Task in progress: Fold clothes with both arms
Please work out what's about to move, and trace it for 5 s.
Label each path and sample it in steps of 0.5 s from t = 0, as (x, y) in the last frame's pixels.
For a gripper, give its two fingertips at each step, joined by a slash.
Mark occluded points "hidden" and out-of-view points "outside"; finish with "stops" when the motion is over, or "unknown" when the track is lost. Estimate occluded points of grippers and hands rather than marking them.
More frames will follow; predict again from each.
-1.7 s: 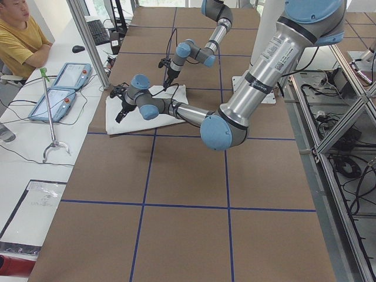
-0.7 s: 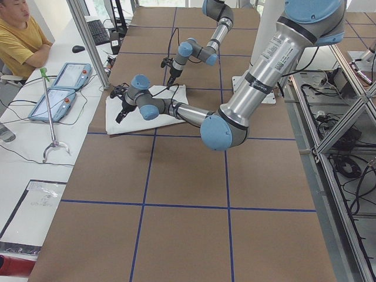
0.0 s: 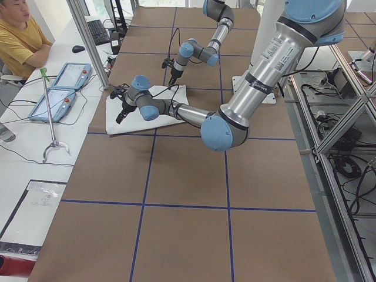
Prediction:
white cloth: (147, 110) (148, 109) (154, 103) (161, 98) (163, 95) (166, 93) stops
robot's left gripper: (119, 124)/(127, 114) (119, 124)/(128, 114) (119, 122)/(128, 113) (122, 119)/(131, 109) (143, 110)/(151, 98) (182, 108)/(187, 95) (198, 110)/(200, 100) (200, 111)/(202, 100) (201, 111)/(202, 101) (203, 110)/(204, 102) (205, 109)/(206, 101)
robot's right gripper: (169, 90)/(170, 88) (170, 89)/(170, 88) (171, 81)/(171, 81) (185, 72)/(185, 72) (193, 74)/(193, 73) stops

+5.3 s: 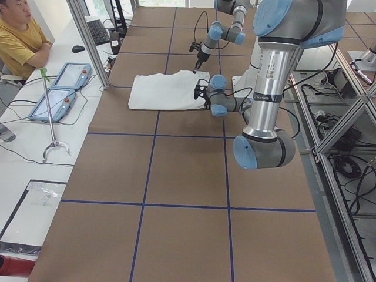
white cloth: (168, 92) (171, 89) (175, 86) (182, 83) (182, 83) (179, 84) (177, 84) stops
robot's left gripper: (205, 107)/(206, 103) (206, 101)/(206, 100) (210, 87)/(210, 87) (217, 73)/(217, 72) (200, 72)/(200, 71) (180, 74)/(180, 73) (166, 78)/(166, 78) (159, 88)/(159, 87) (153, 94)/(155, 88) (142, 102)/(150, 93) (142, 103)/(150, 94)
robot's right gripper: (194, 74)/(194, 73) (196, 69)/(196, 69) (205, 61)/(205, 61) (209, 55)/(209, 55) (200, 54)/(200, 54) (191, 56)/(191, 55) (182, 57)/(183, 57) (172, 66)/(172, 66) (167, 70)/(171, 65) (171, 75)/(176, 68) (182, 83)/(186, 76)

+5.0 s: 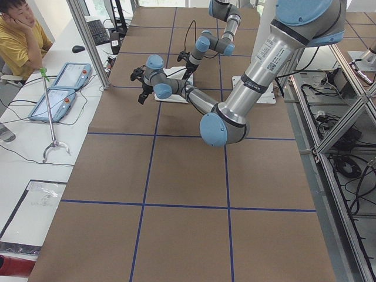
robot's left gripper: (142, 103)/(150, 94) (142, 104)/(150, 94) (142, 104)/(150, 94) (143, 103)/(150, 94) (144, 103)/(152, 93) (145, 103)/(153, 93) (146, 101)/(154, 91) (147, 99)/(155, 89) (147, 99)/(155, 89) (148, 100)/(157, 90) (151, 103)/(161, 95)
robot's right gripper: (182, 84)/(186, 77) (176, 83)/(181, 76) (158, 78)/(164, 72) (147, 74)/(154, 67) (153, 74)/(158, 67) (166, 73)/(171, 67) (169, 74)/(173, 67) (157, 74)/(162, 68) (152, 72)/(157, 67) (152, 58)/(156, 52) (160, 31)/(161, 25)

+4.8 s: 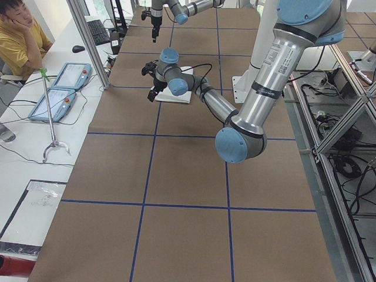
robot's left gripper: (151, 101)/(160, 92) (146, 113)/(158, 104) (154, 157)/(162, 141) (164, 186)/(170, 167) (176, 204)/(181, 184) (179, 208)/(184, 187) stops
robot's right gripper: (154, 44)/(157, 38) (167, 20)/(166, 14) (189, 8)/(187, 4) (194, 3)/outside (195, 4)/outside (199, 6)/(197, 0) stops

